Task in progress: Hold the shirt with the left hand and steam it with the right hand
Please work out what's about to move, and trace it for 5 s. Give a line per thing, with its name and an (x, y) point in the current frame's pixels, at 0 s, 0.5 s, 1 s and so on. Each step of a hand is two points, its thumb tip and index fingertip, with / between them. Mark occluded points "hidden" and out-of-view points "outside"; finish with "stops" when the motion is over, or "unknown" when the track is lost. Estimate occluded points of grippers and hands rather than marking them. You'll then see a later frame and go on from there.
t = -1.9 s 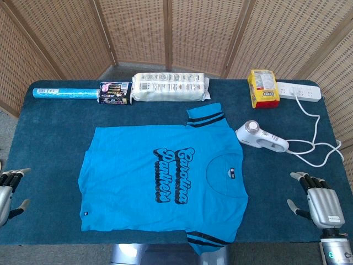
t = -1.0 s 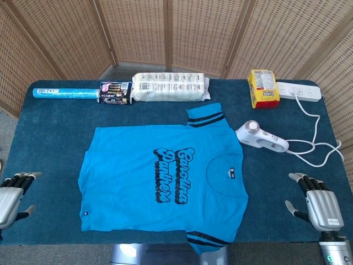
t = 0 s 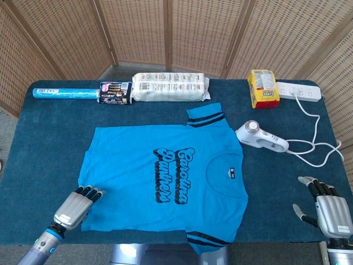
left hand: (87, 216)/(105, 192) (85, 221)/(103, 196) (82, 232)/(101, 208) (88, 229)/(106, 209) (94, 223)/(110, 207) (100, 211)/(114, 196) (104, 205)/(114, 193) (104, 204)/(109, 199) (103, 206)/(108, 200) (105, 207)/(111, 202) (106, 208)/(112, 202)
right hand: (293, 204)/(298, 178) (295, 206)/(300, 179) (295, 208)/(300, 182) (298, 211)/(304, 184) (302, 213)/(308, 186) (304, 214)/(312, 187) (305, 214)/(313, 187) (302, 210)/(309, 185) (267, 176)/(269, 151) (260, 150)/(265, 116) (262, 148)/(268, 115)

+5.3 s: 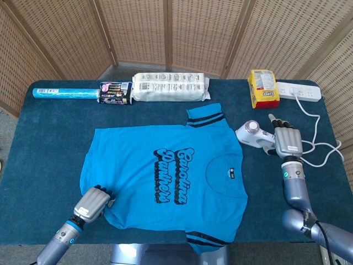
white handheld steamer: (261, 137) (261, 137) (261, 137) (261, 137) (260, 136) (258, 134) (256, 132) (254, 130) (245, 141) (233, 159) (221, 165)
right hand: (264, 147)/(270, 114) (263, 146)/(268, 116) (270, 145)/(272, 120) (272, 144)/(274, 122) (271, 143)/(272, 125) (267, 142)/(268, 126) (264, 141)/(265, 125) (262, 140)/(264, 123) (255, 151)/(255, 133) (245, 168)/(244, 149) (233, 173)/(231, 155)

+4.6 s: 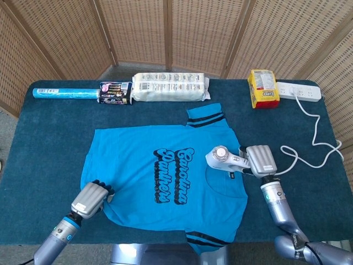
white handheld steamer: (231, 162) (219, 166) (207, 168) (199, 170) (202, 170) (206, 170) (200, 170) (194, 170) (200, 169) (202, 169) (194, 175)
right hand: (243, 171)/(242, 151) (231, 174)/(228, 156) (219, 175)/(215, 158) (211, 176)/(206, 159) (214, 177)/(209, 160) (217, 178)/(213, 161) (212, 177)/(206, 160) (205, 177)/(198, 160) (212, 176)/(206, 161) (213, 176)/(207, 161) (205, 182)/(199, 166)

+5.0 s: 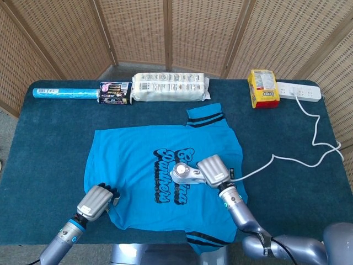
white handheld steamer: (194, 175) (194, 187) (196, 177) (200, 169) (200, 171) (197, 179) (200, 175) (204, 167) (203, 172) (199, 184) (206, 175)
right hand: (205, 182)/(199, 166) (206, 193)/(199, 177) (208, 184)/(201, 168) (211, 177)/(205, 162) (212, 179)/(205, 164) (209, 186)/(201, 171) (212, 182)/(204, 167) (216, 174)/(209, 160) (214, 179)/(207, 164) (210, 190)/(202, 176) (217, 182)/(209, 167)

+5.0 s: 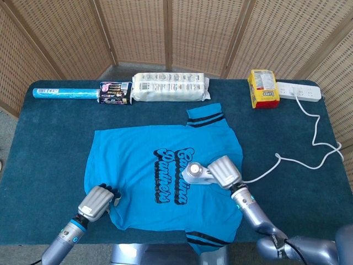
white handheld steamer: (206, 175) (216, 163) (202, 178) (190, 192) (196, 196) (211, 188) (238, 162) (259, 145) (253, 140) (239, 140) (243, 137)
right hand: (217, 182)/(209, 167) (227, 171)/(220, 157) (212, 185)/(205, 171) (201, 198)/(192, 184) (206, 202)/(198, 188) (221, 194)/(214, 179) (249, 170)/(244, 154) (269, 155)/(267, 138) (262, 150)/(261, 133) (248, 150)/(246, 132) (252, 147)/(251, 130)

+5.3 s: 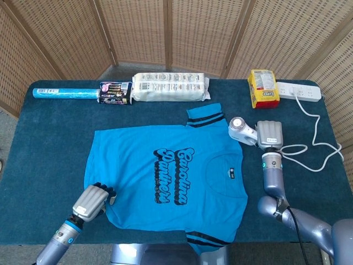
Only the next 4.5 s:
white handheld steamer: (248, 135) (262, 132) (261, 136) stops
left hand: (106, 206)/(112, 202) (105, 206)/(111, 201) (105, 206)/(111, 201) (105, 206)/(112, 200) (106, 206)/(112, 201) (103, 212)/(112, 198) (86, 208)/(96, 185) (62, 197)/(71, 168) (24, 202)/(25, 171) (14, 214)/(13, 181)
right hand: (257, 145)/(256, 128) (270, 143)/(272, 126) (268, 146)/(270, 129) (266, 148)/(268, 127) (263, 149)/(265, 124) (260, 148)/(262, 121) (264, 149)/(266, 121) (270, 152)/(274, 124) (285, 176)/(293, 152) (296, 190)/(304, 169)

